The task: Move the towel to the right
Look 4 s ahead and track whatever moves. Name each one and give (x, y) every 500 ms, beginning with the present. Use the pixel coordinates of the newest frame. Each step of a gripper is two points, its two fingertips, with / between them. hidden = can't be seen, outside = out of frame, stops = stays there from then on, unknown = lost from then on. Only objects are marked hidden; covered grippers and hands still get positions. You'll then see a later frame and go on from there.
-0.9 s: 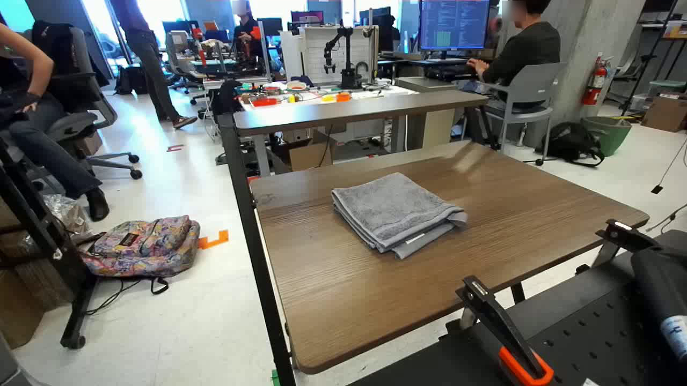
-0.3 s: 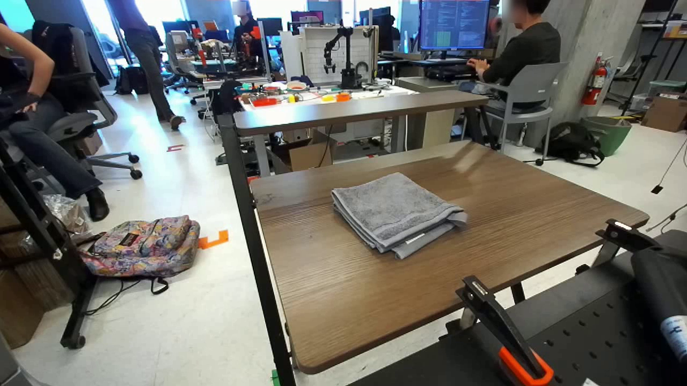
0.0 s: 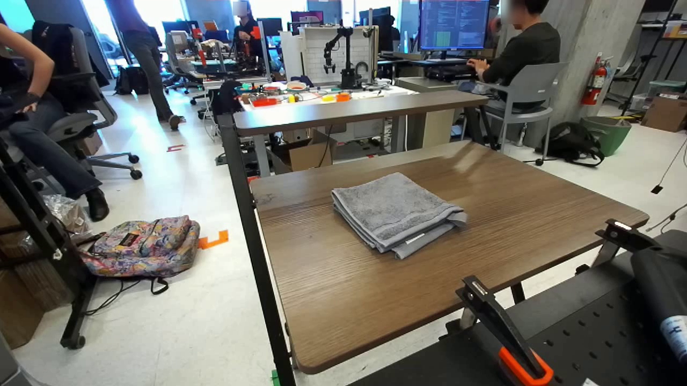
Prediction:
folded gray towel: (396, 212) (396, 212) (396, 212) (396, 212) (395, 209) (422, 200) (476, 188) (518, 182) (519, 180)
gripper: outside (625, 60)/(560, 60) (503, 166)/(442, 170) (446, 209)/(393, 211) (427, 212)/(380, 213) (444, 205)/(398, 206) (505, 194)/(459, 194) (552, 189)/(504, 189) (543, 165)/(494, 166)

